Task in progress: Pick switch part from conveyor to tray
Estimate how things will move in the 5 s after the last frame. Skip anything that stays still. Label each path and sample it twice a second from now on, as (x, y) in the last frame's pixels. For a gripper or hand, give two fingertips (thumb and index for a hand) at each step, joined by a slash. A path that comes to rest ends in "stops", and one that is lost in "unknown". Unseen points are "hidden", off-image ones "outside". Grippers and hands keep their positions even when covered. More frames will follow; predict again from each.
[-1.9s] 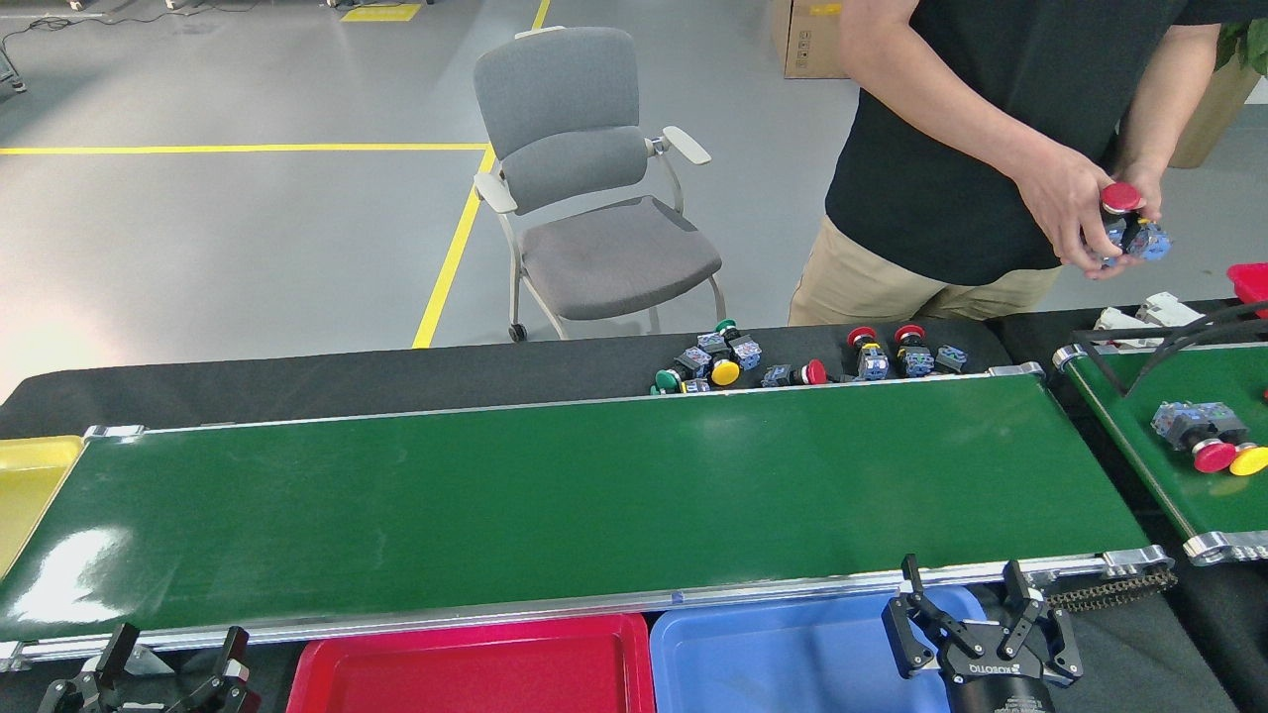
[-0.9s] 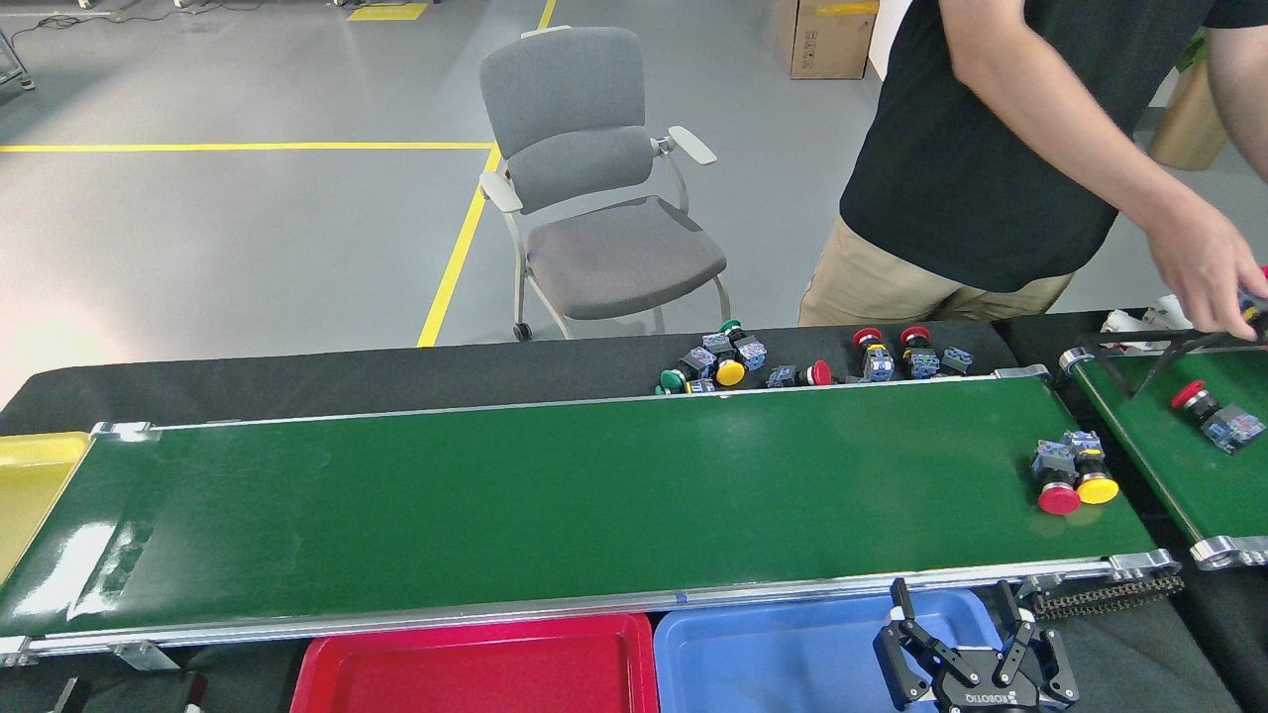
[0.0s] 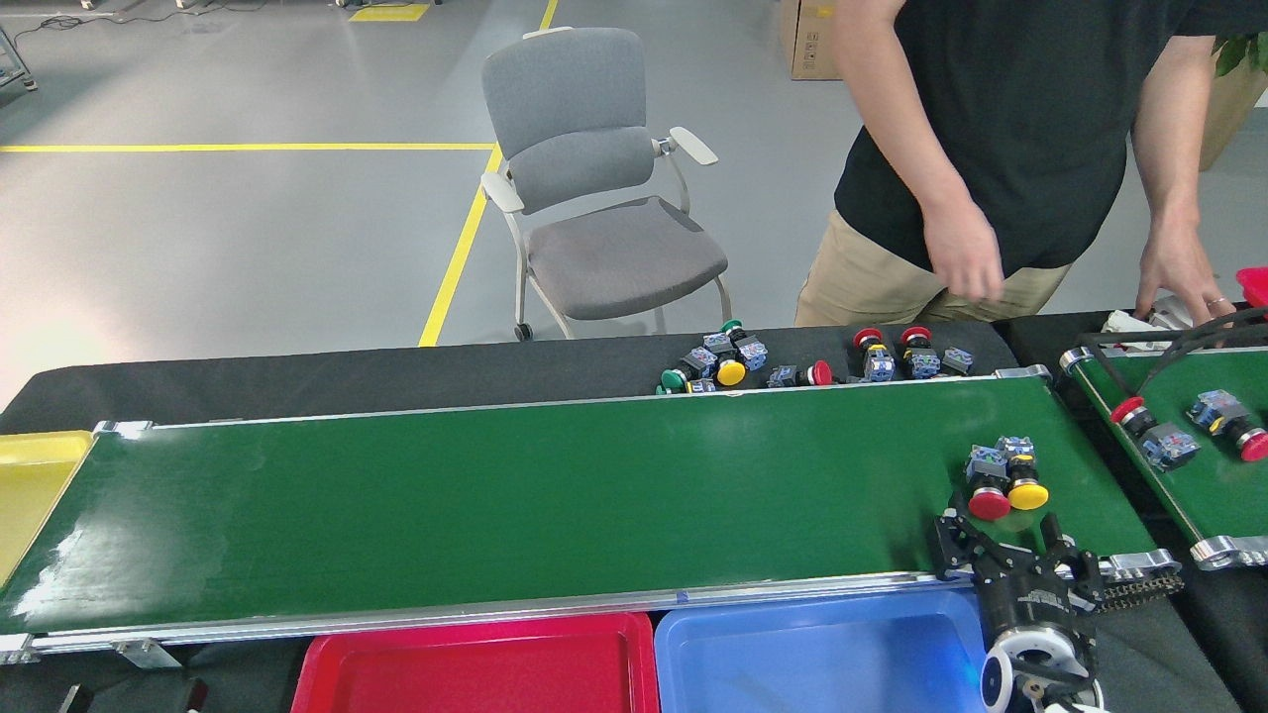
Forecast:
red push-button switch: (987, 483) (958, 472) (937, 465) (711, 535) (531, 689) hidden hidden hidden hidden hidden hidden
yellow push-button switch: (1020, 473) (992, 471) (969, 465) (738, 509) (551, 658) (536, 659) (527, 660) (529, 659) (537, 656) stops
red push-button switch: (1155, 434) (1056, 472) (1019, 473) (971, 478) (937, 481) (887, 483) (840, 485) (802, 488) (772, 484) (749, 469) (650, 530)
red push-button switch: (1228, 424) (1179, 428) (1108, 461) (1035, 476) (1003, 479) (952, 479) (906, 481) (869, 485) (828, 474) (781, 450) (662, 496)
green push-button switch: hidden (1242, 430) (1201, 432) (1107, 449) (1035, 459) (985, 458) (940, 459) (904, 463) (875, 468) (837, 471) (796, 474)
green push-button switch: hidden hidden (1264, 477) (1226, 492) (1187, 516) (1158, 612) (1141, 671) (1144, 674) (1154, 679) stops
white circuit breaker: (1171, 315) (1108, 324) (1100, 321) (1260, 419) (1232, 429) (1176, 427) (1121, 437) (1079, 462) (1052, 474) (1016, 480) (977, 482)
red push-button switch: (874, 356) (876, 356) (876, 356) (901, 348) (1075, 272) (1176, 287) (1237, 346) (1225, 433) (1191, 444) (1128, 481) (1072, 509)
red push-button switch: (919, 353) (921, 354) (921, 355) (942, 346) (1126, 283) (1209, 295) (1262, 336) (1256, 399) (1229, 417) (1194, 426) (1126, 446)
red push-button switch: (955, 364) (957, 364) (957, 364) (972, 351) (1133, 267) hidden hidden hidden hidden (1250, 428) (1213, 435)
green push-button switch: (745, 345) (745, 345) (745, 345) (745, 345) (747, 346) (737, 344) (731, 343) (734, 343) (746, 346) (765, 352) (888, 298)
red push-button switch: (800, 376) (800, 376) (800, 376) (801, 376) (803, 376) (794, 375) (789, 374) (791, 375) (800, 377) (818, 375) (925, 316)
green push-button switch: (852, 382) (852, 382) (852, 382) (852, 382) (853, 384) (844, 382) (838, 380) (841, 381) (852, 383) (858, 382) (940, 310)
yellow push-button switch: (725, 358) (725, 358) (725, 358) (726, 358) (728, 358) (717, 358) (711, 358) (714, 358) (725, 359) (744, 362) (764, 356)
left gripper: (77, 687)/(200, 683) (64, 687)/(191, 681) (63, 687)/(190, 681) (58, 689)/(185, 681) (61, 687)/(187, 682) (55, 689)/(182, 683) (50, 689)/(177, 683) (50, 689)/(176, 683) (58, 683)/(185, 678) (65, 676)/(190, 672) (65, 675)/(190, 671)
right gripper: (953, 503)/(1050, 517) (932, 488)/(1031, 504) (913, 483)/(1001, 489) (710, 551)/(788, 520) (607, 640)/(657, 632) (756, 618)/(840, 617) (841, 608)/(945, 609) (813, 581)/(913, 578) (764, 512)/(857, 507) (736, 492)/(807, 487) (651, 561)/(703, 546)
hand on the left: (997, 283)/(989, 303) (1118, 321)/(1101, 333) (1113, 323)/(1086, 337) (922, 339)/(924, 366) (1119, 282)/(1075, 287) (1207, 286)/(1165, 297) (1247, 296)/(1215, 314) (1070, 296)/(1055, 315) (781, 298)/(752, 310) (776, 335)/(735, 354) (792, 336)/(747, 361)
hand on the right: (1143, 313)/(1203, 325) outside (1109, 230)/(1145, 257) (941, 323)/(953, 359) (1128, 262)/(1159, 273) (1189, 237)/(1223, 256) (1226, 222)/(1262, 246) outside (991, 301)/(1000, 321) (858, 345)/(857, 366) (900, 300)/(927, 334)

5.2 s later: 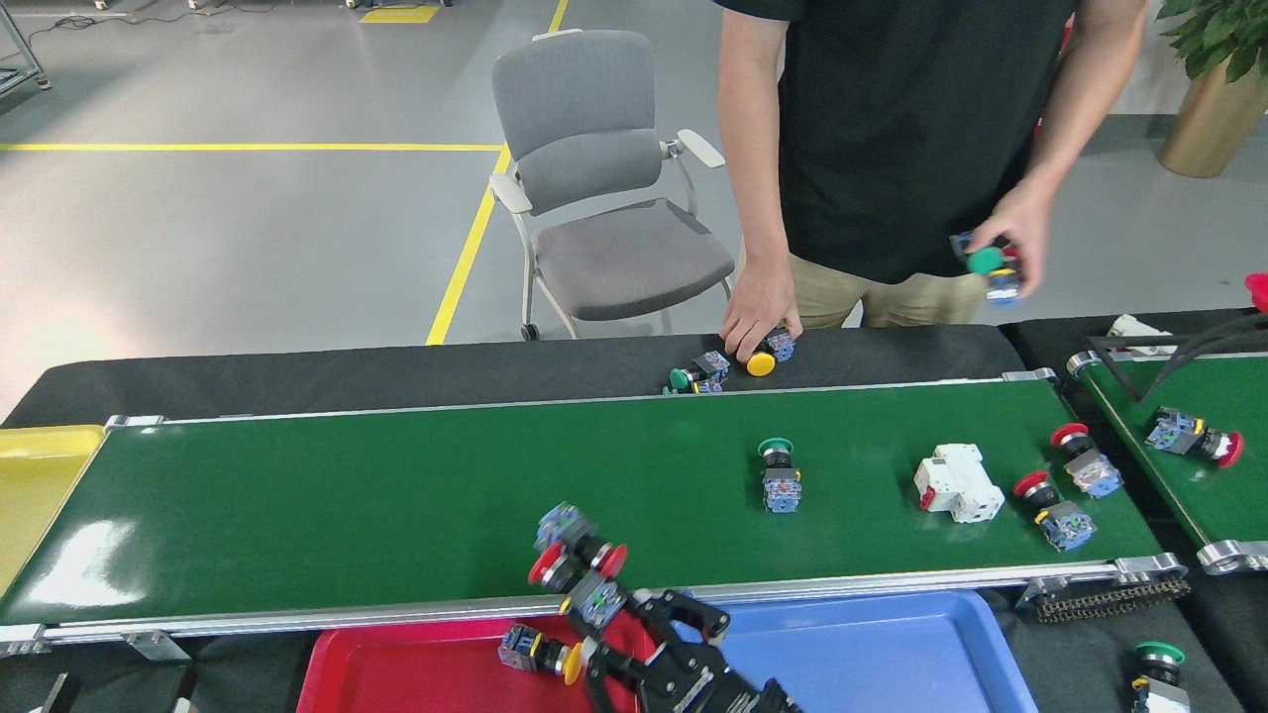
red push-button switch: (577, 586) (508, 699) (495, 702) (494, 703) (498, 701) (498, 700) (494, 701) (492, 701) (500, 701) (512, 701) (514, 699)
green push-button switch: (779, 475) (741, 478) (699, 480) (657, 482) (620, 484) (580, 486) (534, 488) (497, 515) (452, 631) (385, 705) (388, 703)
green push-button switch: (1159, 681) (1159, 681) (1157, 681) (1155, 680) (1163, 683) (1161, 682) (1152, 676) (1150, 673) (1165, 684) (1182, 694) (1185, 695)
white circuit breaker: (959, 483) (922, 486) (878, 488) (835, 490) (799, 491) (767, 497) (792, 565) (922, 699) (953, 707) hidden (969, 711)
red push-button switch: (1054, 511) (1017, 514) (973, 516) (928, 518) (893, 521) (857, 520) (812, 518) (767, 522) (735, 528) (704, 533) (660, 533)
red push-button switch: (1086, 459) (1024, 467) (978, 469) (937, 470) (902, 475) (867, 475) (835, 472) (791, 474) (763, 481) (734, 485) (694, 486)
red push-button switch: (1193, 438) (1133, 468) (1075, 494) (1034, 496) (998, 501) (956, 503) (909, 501) (866, 503) (837, 511) (809, 517) (767, 517)
green push-button switch: (979, 252) (1220, 354) (1203, 416) (1154, 425) (1082, 458) (1043, 459) (996, 458) (954, 459) (931, 467) (905, 474) (866, 478)
red push-button switch: (1002, 271) (1260, 359) (1247, 422) (1215, 434) (1171, 449) (1099, 481) (1053, 479) (1008, 479) (986, 489) (960, 498) (920, 502)
green push-button switch: (1006, 254) hidden hidden (1255, 345) (1225, 444) (1165, 448) (1081, 467) (1038, 469) (1016, 478) (992, 490) (952, 492)
green push-button switch: (697, 370) (697, 370) (696, 370) (695, 370) (702, 370) (702, 370) (782, 355) (1123, 320) (1239, 424) (1214, 440) (1165, 448)
green push-button switch: (693, 390) (693, 390) (691, 390) (689, 390) (697, 390) (697, 389) (777, 364) (1080, 283) hidden (1257, 438) (1228, 452)
yellow push-button switch: (771, 351) (832, 312) (953, 272) (1063, 261) (1103, 268) (1104, 276) (1110, 272) (1260, 305) hidden hidden (1263, 432)
white circuit breaker: (1141, 335) (1141, 335) (1138, 334) (1136, 334) (1145, 339) (1142, 338) (1129, 332) (1125, 331) (1150, 328) (1187, 307) hidden
left gripper: (65, 675)/(190, 671) (65, 673)/(190, 669) (74, 666)/(197, 663) (140, 637)/(255, 640) (392, 547)/(481, 573) (500, 502)/(586, 529) (490, 490)/(567, 509) (469, 514)/(524, 525) (423, 615)/(481, 639) (315, 650)/(402, 690) (183, 659)/(289, 664)
right gripper: (586, 622)/(636, 598) (591, 647)/(660, 613) (696, 598)/(787, 572) (793, 585)/(892, 589) (761, 499)/(853, 502) (728, 511)/(812, 503) (768, 593)/(848, 566) (937, 711)/(995, 698) (964, 678)/(1027, 642) (873, 549)/(957, 546) (750, 522)/(840, 517)
hand on the left: (796, 333)/(745, 358) (864, 295)/(807, 323) (977, 252)/(933, 289) (1074, 234)/(1049, 279) (1058, 232)/(1054, 281) (855, 317)/(828, 328) (816, 360)/(760, 372) (1126, 273)/(1131, 312) (1113, 308)/(1105, 329) (836, 282)/(817, 295) (882, 301)/(866, 316)
hand on the right: (971, 246)/(1020, 293) (1197, 282)/(1230, 294) outside outside (1109, 259)/(1075, 285) (1087, 267)/(1094, 294) (1098, 257)/(1103, 284) (1246, 254)/(1263, 293) (1230, 250)/(1254, 274) (1153, 291)/(1213, 333) outside

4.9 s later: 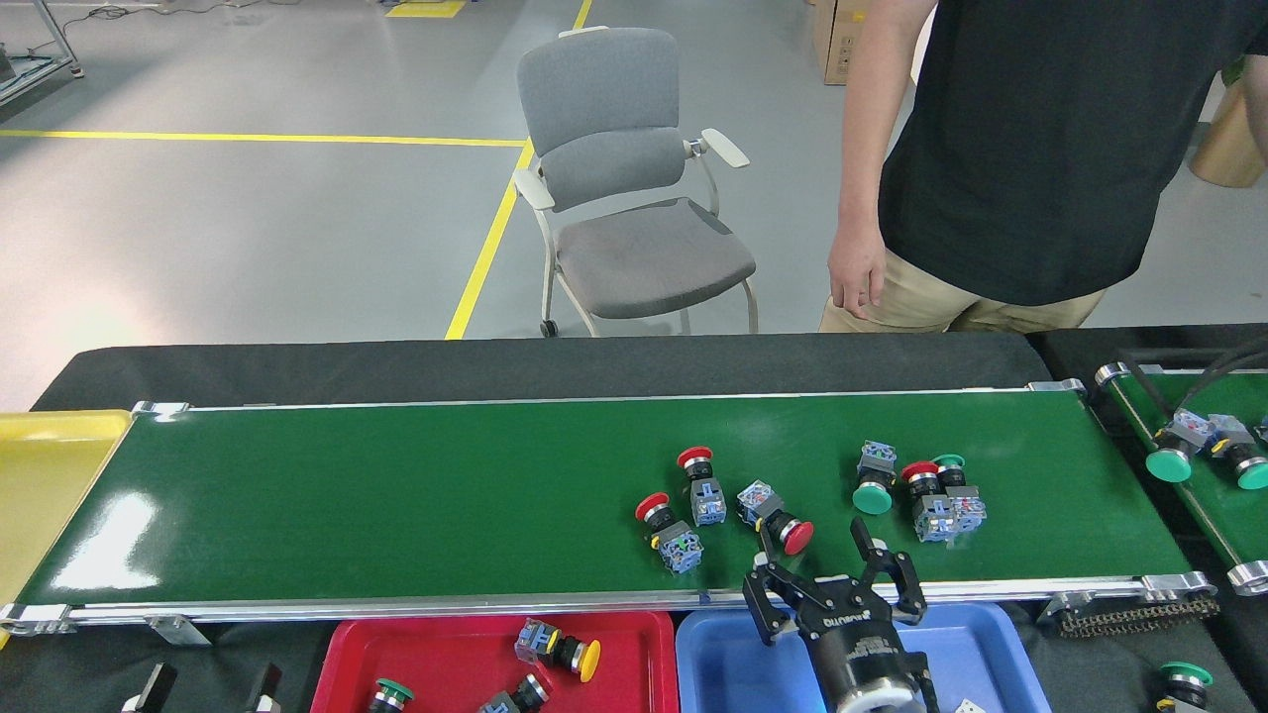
green push-button switch: (1185, 695) (1185, 695) (1181, 693) (1177, 691) (1168, 686) (1169, 685) (1194, 698) (1192, 697) (1187, 695) (1183, 693) (1162, 683)
red push-button switch: (668, 533) (630, 533) (579, 535) (533, 537) (484, 540) (452, 536) (462, 593) hidden hidden hidden hidden
red push-button switch: (701, 485) (666, 487) (616, 487) (573, 489) (525, 493) (486, 493) (476, 491) (434, 493) (391, 495) (345, 497) (284, 499)
red push-button switch: (775, 517) (737, 518) (682, 552) hidden hidden hidden hidden hidden hidden hidden hidden
green push-button switch: (874, 477) (838, 479) (791, 479) (747, 479) (700, 479) (663, 479) (636, 469) (595, 466) (553, 467) (510, 467) (451, 473)
red push-button switch: (927, 501) (892, 503) (842, 503) (797, 503) (749, 503) (710, 503) (672, 478) (633, 472) (591, 473) (547, 475) (488, 479)
green push-button switch: (959, 491) (923, 493) (874, 493) (829, 493) (781, 493) (742, 493) (717, 497) (684, 497) (635, 614) (610, 676) (596, 683)
green push-button switch: (1177, 446) (1119, 458) (1068, 461) (1025, 461) (979, 460) (942, 461) (925, 469) (884, 469) (841, 468) (797, 469) (738, 468)
green push-button switch: (1236, 452) (1194, 455) (1134, 483) (1088, 483) (1047, 485) (1009, 487) (992, 498) (951, 499) (906, 497) (861, 497) (799, 494)
yellow push-button switch: (1266, 430) (1248, 442) (1201, 444) (1128, 459) (1095, 459) (1059, 463) (1045, 476) (1005, 477) (961, 474) (918, 473) (857, 468)
white circuit breaker: hidden hidden (1264, 422) (1231, 424) (1198, 429) (1177, 440) (1155, 477) (1117, 486) (1073, 485) (1027, 485) (964, 476)
left gripper: (162, 665)/(271, 667) (257, 633)/(354, 651) (295, 614)/(388, 638) (353, 581)/(444, 609) (410, 545)/(498, 569) (422, 523)/(494, 535) (431, 590)/(491, 607) (329, 656)/(406, 697) (205, 616)/(302, 624) (269, 525)/(359, 532) (246, 497)/(335, 489)
right gripper: (765, 525)/(858, 521) (698, 515)/(773, 503) (660, 564)/(721, 550) (580, 704)/(643, 644) (758, 598)/(853, 590) (760, 553)/(855, 550) (682, 515)/(773, 504) (665, 516)/(720, 501) (621, 641)/(674, 612) (649, 581)/(733, 549) (782, 609)/(882, 609)
hand on the left: (878, 301)/(862, 315) (897, 303)/(879, 321) (892, 301)/(872, 317) (893, 301)/(873, 317) (883, 296)/(864, 312) (882, 295)/(864, 311) (907, 300)/(887, 316) (908, 301)/(888, 317) (904, 299)/(884, 315) (900, 299)/(880, 315) (877, 294)/(859, 310)
hand on the right: outside (1101, 313)/(1115, 321) (1092, 321)/(1108, 327) (1088, 317)/(1103, 325) (1086, 310)/(1100, 321) (1079, 312)/(1093, 323) (1104, 327)/(1120, 335) (1107, 325)/(1122, 333) (1100, 323)/(1114, 331) (1094, 321)/(1108, 329) (1069, 314)/(1085, 322)

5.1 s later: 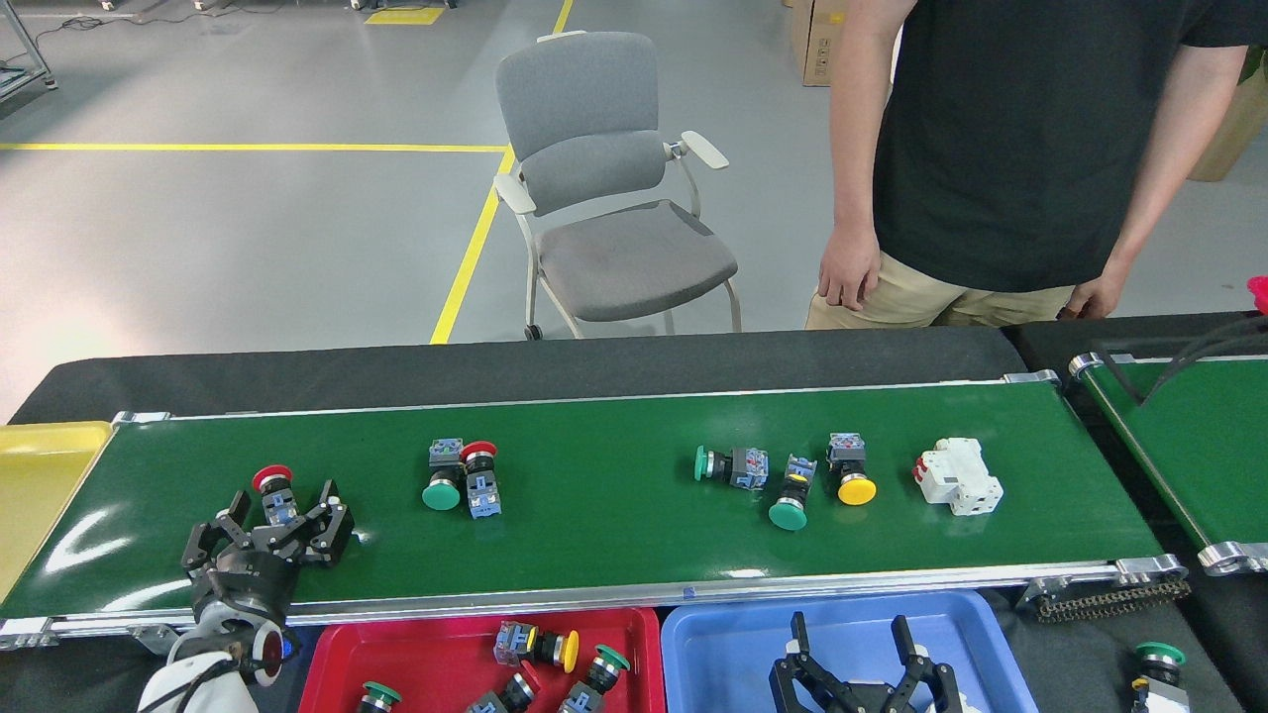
red push-button switch: (501, 697) (505, 697) (523, 691) (525, 693) (523, 689) (516, 692) (511, 693) (518, 692) stops
green push-button switch: (1159, 681) (1167, 685) (1196, 699) (1191, 697) (1185, 695) (1176, 690) (1168, 685) (1182, 692) (1198, 700) (1190, 697) (1187, 696)
red push-button switch: (277, 499) (287, 516) (459, 698) (458, 701) (454, 699) (449, 703) (444, 705) (450, 702) (462, 701) stops
green push-button switch: (444, 473) (410, 473) (394, 465) (347, 469) (304, 471) (261, 471) (225, 458) (210, 438) (186, 430) (138, 439) (93, 454)
red push-button switch: (481, 479) (445, 479) (430, 471) (381, 477) (337, 477) (292, 481) (245, 484) (279, 524) (386, 611) (450, 669) (448, 670)
green push-button switch: (731, 467) (697, 469) (680, 469) (617, 473) (573, 471) (530, 473) (483, 475) (453, 472) (422, 469) (375, 474) (334, 476)
green push-button switch: (792, 493) (756, 495) (739, 499) (690, 501) (611, 660) (599, 681) (598, 681) (607, 679) stops
yellow push-button switch: (850, 467) (816, 471) (800, 477) (753, 479) (708, 477) (664, 478) (617, 479) (585, 478) (553, 477) (506, 480) (464, 482)
white circuit breaker: (957, 475) (923, 479) (909, 489) (860, 491) (815, 489) (770, 487) (722, 487) (691, 482) (691, 489) (738, 538) (836, 640)
left gripper: (242, 495)/(331, 485) (257, 522)/(310, 523) (409, 631)/(455, 665) (208, 605)/(306, 628) (235, 500)/(321, 522) (227, 495)/(311, 507) (208, 495)/(286, 489) (246, 531)/(308, 532) (295, 594)/(356, 619) (240, 592)/(331, 621) (237, 533)/(326, 548)
right gripper: (798, 614)/(900, 618) (774, 540)/(871, 542) (692, 503)/(785, 511) (674, 526)/(730, 511) (570, 648)/(619, 605) (673, 582)/(760, 551) (754, 563)/(848, 555) (686, 507)/(763, 493) (673, 508)/(728, 489) (733, 572)/(788, 544) (845, 657)/(899, 611)
hand on the left: (874, 293)/(856, 309) (879, 295)/(862, 311) (911, 301)/(891, 317) (908, 301)/(886, 319) (901, 299)/(882, 317) (893, 298)/(871, 313) (884, 295)/(864, 311) (896, 297)/(877, 313) (912, 300)/(892, 316) (905, 297)/(885, 313) (900, 297)/(880, 313)
hand on the right: (1066, 313)/(1082, 321) (1074, 315)/(1089, 323) (1107, 329)/(1123, 337) (1104, 327)/(1120, 335) (1098, 323)/(1113, 331) (1087, 319)/(1102, 327) (1078, 315)/(1094, 323) (1093, 321)/(1109, 328) (1112, 328)/(1128, 335) (1104, 324)/(1120, 332) (1098, 322)/(1114, 330)

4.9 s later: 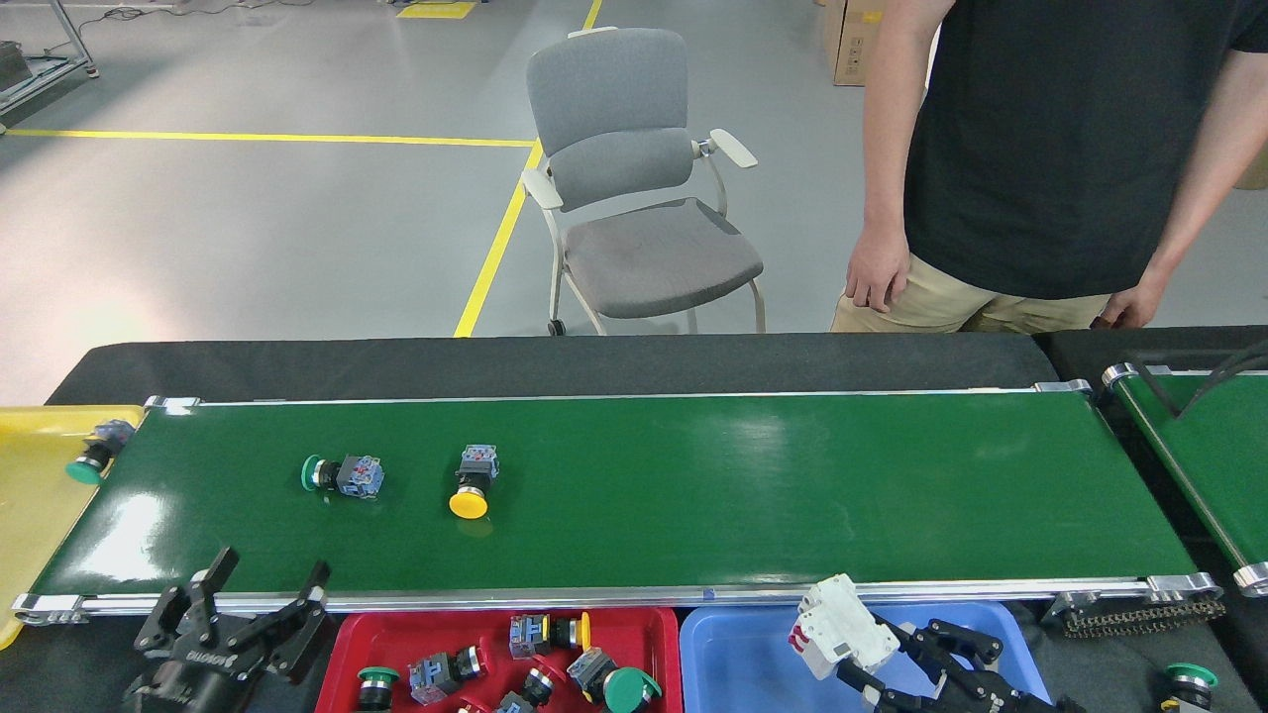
yellow push-button switch: (551, 634) (546, 634) (535, 636) (534, 638) (537, 638) (539, 638) (535, 639) stops
green push-button switch: (374, 695) (370, 697) (360, 701) (359, 702) (361, 701) (362, 701) (359, 703) (352, 704) stops
green push-button switch: (1189, 697) (1180, 693) (1165, 684) (1163, 682) (1169, 685) (1172, 687) (1169, 685) (1158, 680) stops
white circuit breaker: (971, 711) (963, 711) (953, 708) stops
green push-button switch: (101, 452) (63, 464) (44, 475) (40, 477) (43, 475) (45, 472) (40, 477) (31, 482) stops
green push-button switch: (343, 475) (302, 479) (261, 472) (251, 464) (349, 582) (397, 677) (399, 691) (394, 692) stops
yellow push-button switch: (473, 481) (428, 484) (374, 490) (337, 492) (319, 493) (279, 493) (236, 497) (192, 500) (193, 529) (288, 620) hidden
white circuit breaker: (842, 626) (814, 691) (804, 687) stops
left gripper: (230, 549)/(321, 564) (262, 478)/(343, 489) (225, 485)/(302, 487) (219, 488)/(289, 488) (310, 604)/(366, 616) (252, 616)/(333, 645) (165, 584)/(258, 587) (135, 525)/(223, 518) (156, 543)/(237, 536) (247, 629)/(313, 642) (253, 657)/(328, 688)
right gripper: (840, 667)/(892, 624) (863, 618)/(925, 564) (893, 571)/(972, 558) (912, 546)/(1002, 555) (894, 547)/(981, 549) (890, 541)/(980, 542) (881, 544)/(972, 534) (881, 539)/(970, 529) stops
hand on the left: (901, 297)/(882, 313) (895, 297)/(875, 313) (879, 293)/(860, 310) (877, 294)/(858, 310) (883, 295)/(863, 311) (885, 295)/(867, 309) (880, 293)/(862, 309) (871, 290)/(851, 307) stops
hand on the right: (1100, 323)/(1115, 331) (1093, 319)/(1109, 327) (1076, 312)/(1092, 320) (1073, 312)/(1089, 320) (1081, 313)/(1097, 321) (1083, 313)/(1099, 323) (1078, 313)/(1094, 321) (1067, 309)/(1083, 317) stops

